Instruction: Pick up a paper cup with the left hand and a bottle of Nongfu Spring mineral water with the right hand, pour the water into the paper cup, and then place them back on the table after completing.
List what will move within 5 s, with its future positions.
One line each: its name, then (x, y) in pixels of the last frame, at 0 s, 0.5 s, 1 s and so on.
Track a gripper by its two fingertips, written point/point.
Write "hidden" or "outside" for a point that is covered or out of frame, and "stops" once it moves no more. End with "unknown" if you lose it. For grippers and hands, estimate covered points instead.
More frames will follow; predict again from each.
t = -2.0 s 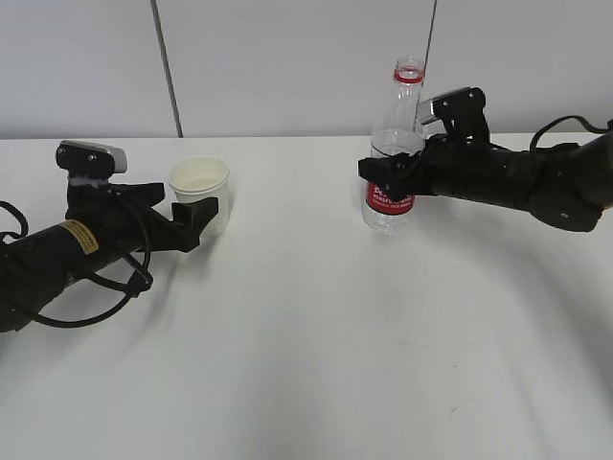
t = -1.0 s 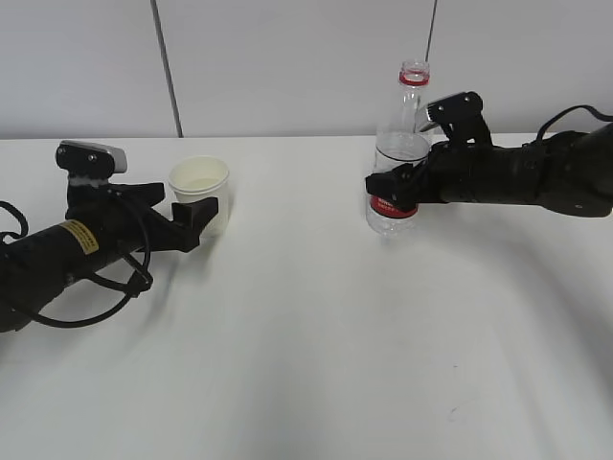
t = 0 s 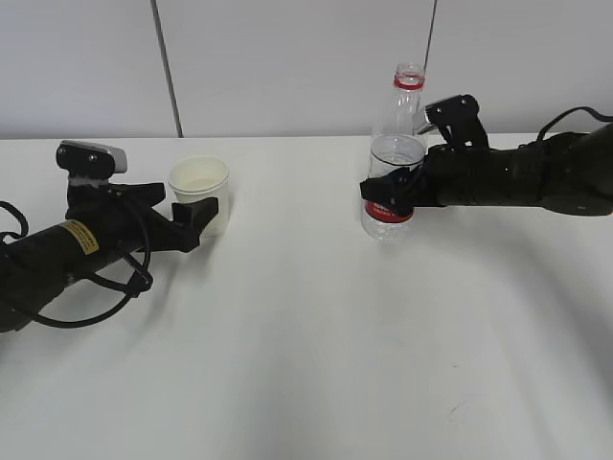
robot's left gripper: (175, 193)/(211, 203) (175, 193)/(211, 203) (175, 193)/(211, 203) (176, 194)/(212, 203) (176, 194)/(212, 203) (176, 194)/(212, 204) (180, 194)/(215, 206) (179, 190)/(215, 202) (175, 205)/(210, 218) (162, 193)/(200, 207) (117, 156)/(161, 161)
robot's right gripper: (361, 193)/(390, 178) (359, 200)/(387, 184) (364, 200)/(391, 185) (363, 202)/(392, 186) (372, 210)/(403, 193) (381, 228)/(409, 216) (381, 203)/(410, 194) (406, 195)/(431, 191) (422, 191)/(446, 189) (441, 152)/(469, 148) (496, 106)/(536, 98)

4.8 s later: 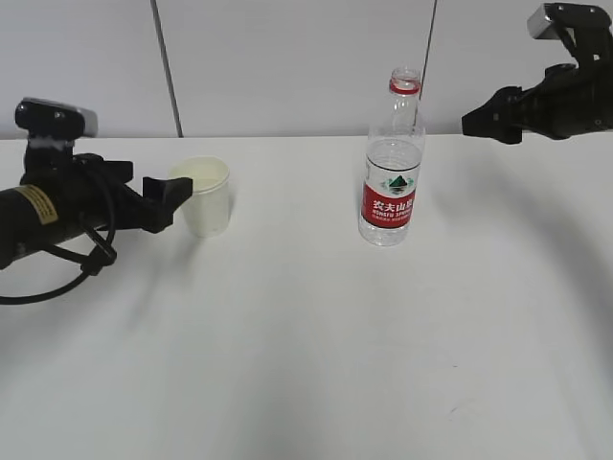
robot's left gripper: (144, 172)/(184, 183) (95, 138)/(142, 139) (67, 133)/(119, 131) (15, 209)/(69, 209) outside outside outside stops
robot's right gripper: (469, 127)/(504, 121) (518, 89)/(563, 80) (531, 80)/(578, 75) (528, 57)/(574, 52) (546, 66)/(595, 61) (566, 43)/outside (568, 37)/outside (568, 36)/outside (569, 36)/outside (574, 34)/outside (600, 35)/outside

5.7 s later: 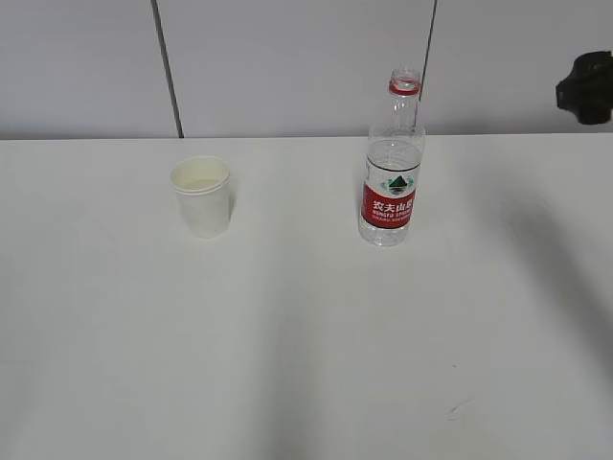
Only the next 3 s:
robot's right gripper: (568, 93)/outside outside outside stops

